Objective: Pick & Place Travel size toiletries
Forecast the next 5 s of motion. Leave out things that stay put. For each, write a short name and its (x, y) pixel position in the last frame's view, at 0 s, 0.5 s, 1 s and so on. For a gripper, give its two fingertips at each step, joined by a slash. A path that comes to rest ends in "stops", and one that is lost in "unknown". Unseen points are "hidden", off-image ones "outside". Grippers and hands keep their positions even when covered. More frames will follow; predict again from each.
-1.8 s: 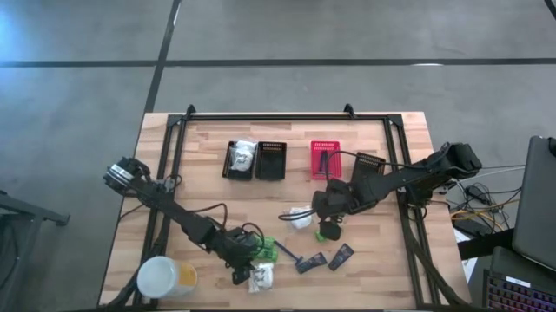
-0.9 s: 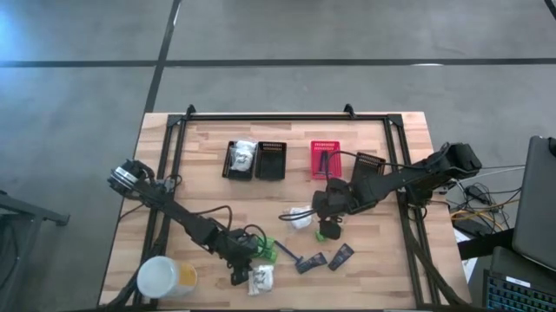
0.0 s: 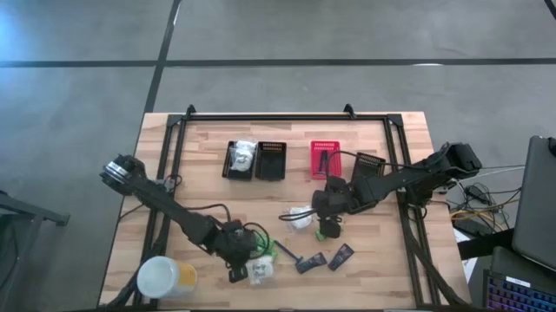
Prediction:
clear plastic packet of toiletries: (260, 270) (235, 189) (241, 169) (243, 162) (242, 162) (242, 163) (243, 165) (243, 166) (242, 165) stops
robot's left gripper: (249, 257)/(249, 257) (226, 188)/(226, 188) (223, 149)/(223, 149) (230, 154)/(230, 154) (226, 154)/(226, 154) (229, 161)/(229, 162) (231, 156)/(231, 156) (230, 149)/(233, 157) (241, 165)/(245, 178) (239, 188)/(242, 201) (232, 204)/(236, 217)
robot's right gripper: (318, 220)/(321, 200) (316, 206)/(321, 186) (315, 205)/(322, 185) (316, 205)/(323, 185) (316, 205)/(323, 185) (317, 205)/(323, 185) (315, 204)/(324, 185) (314, 199)/(324, 182) (315, 214)/(324, 197) (314, 222)/(318, 202) (310, 225)/(306, 206)

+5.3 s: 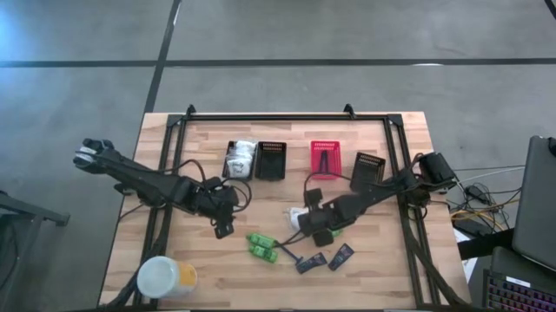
clear packet with white contents: (300, 218) (300, 216) (293, 210) (286, 210) (282, 209) (279, 207) (274, 202) (249, 177) (245, 161) (246, 153) hidden
robot's left gripper: (231, 204)/(235, 217) (230, 204)/(235, 217) (234, 204)/(238, 217) (254, 198)/(254, 213) (267, 197)/(266, 211) (272, 199)/(272, 208) (269, 203)/(269, 204) (238, 177)/(238, 177) (228, 167)/(228, 167) (227, 165)/(227, 166) (235, 161)/(235, 162)
robot's right gripper: (309, 227)/(305, 208) (307, 222)/(305, 214) (302, 218)/(302, 217) (296, 213)/(296, 213) (286, 207)/(286, 207) (285, 209)/(285, 209) (286, 209)/(286, 208) (294, 204)/(296, 193) (299, 198)/(303, 187) stops

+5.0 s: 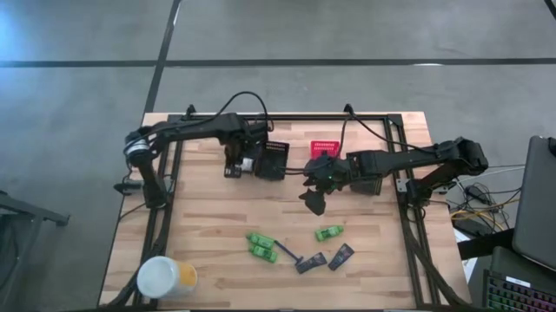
clear plastic packet of toiletries: (245, 162) (248, 159) (248, 158) (248, 158) (248, 157) (247, 156) (245, 153) (244, 151) stops
clear packet with white contents: hidden hidden hidden (251, 148) hidden hidden hidden (248, 140) stops
robot's left gripper: (235, 161)/(235, 162) (240, 156)/(239, 161) (237, 143)/(237, 152) (239, 155)/(239, 163) (246, 153)/(246, 159) (248, 153)/(248, 158) (244, 143)/(245, 148) (245, 142)/(247, 147) (238, 148)/(241, 152) (240, 164)/(242, 169) (243, 184)/(245, 188)
robot's right gripper: (300, 197)/(304, 186) (300, 197)/(304, 186) (300, 197)/(305, 186) (301, 197)/(305, 186) (302, 198)/(306, 187) (302, 198)/(306, 187) (301, 198)/(306, 187) (301, 199)/(306, 186) (300, 200)/(307, 185) (300, 207)/(307, 192) (301, 210)/(307, 196)

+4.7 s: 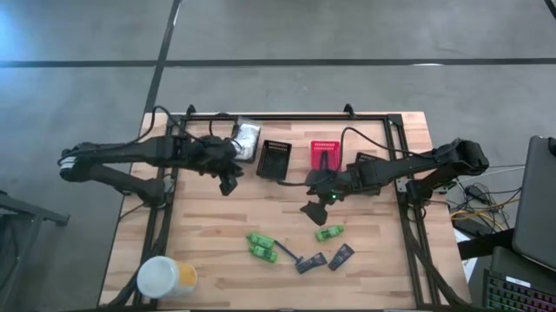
robot's left gripper: (241, 169)/(243, 173) (246, 196)/(248, 201) (261, 219)/(262, 224) (262, 228)/(264, 232) (234, 214)/(235, 219) (228, 199)/(228, 204) (217, 196)/(217, 201) (221, 195)/(222, 201) stops
robot's right gripper: (301, 209)/(307, 195) (302, 212)/(307, 198) (309, 228)/(312, 212) (312, 232)/(315, 213) (301, 227)/(310, 213) (290, 215)/(302, 208) (285, 188)/(300, 184) (312, 218)/(327, 210) (303, 236)/(312, 226) (297, 254)/(305, 245) (289, 260)/(296, 250)

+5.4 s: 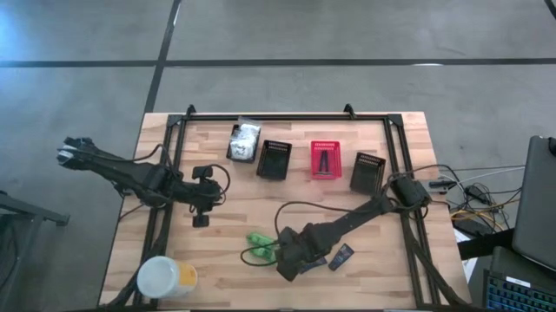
dark disposable razor: (288, 252) (288, 252) hidden hidden hidden hidden hidden hidden hidden (324, 161) (324, 161)
robot's left gripper: (221, 198)/(221, 204) (221, 198)/(221, 204) (221, 198)/(221, 203) (221, 198)/(221, 203) (221, 198)/(221, 203) (224, 195)/(224, 200) (224, 185)/(225, 190) stops
robot's right gripper: (289, 259)/(296, 249) (289, 258)/(295, 247) (290, 257)/(295, 246) (294, 253)/(295, 250) (299, 230)/(300, 229) (314, 176)/(315, 176) (326, 162)/(328, 161) (324, 164)/(330, 162) (311, 167)/(322, 164) (318, 205)/(327, 198) (320, 229)/(328, 224)

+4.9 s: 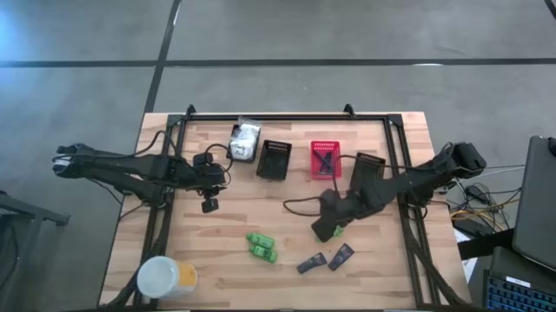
small green bottle: (329, 232) (329, 232) (329, 232) hidden hidden hidden hidden hidden hidden hidden (366, 173)
robot's right gripper: (320, 228)/(328, 222) (323, 235)/(329, 230) (328, 241)/(327, 234) (329, 240)/(328, 235) (331, 244)/(326, 232) (333, 244)/(328, 229) (330, 241)/(329, 234) (323, 223)/(327, 219) (371, 189)/(377, 189) (365, 177)/(370, 178) (361, 170)/(366, 172)

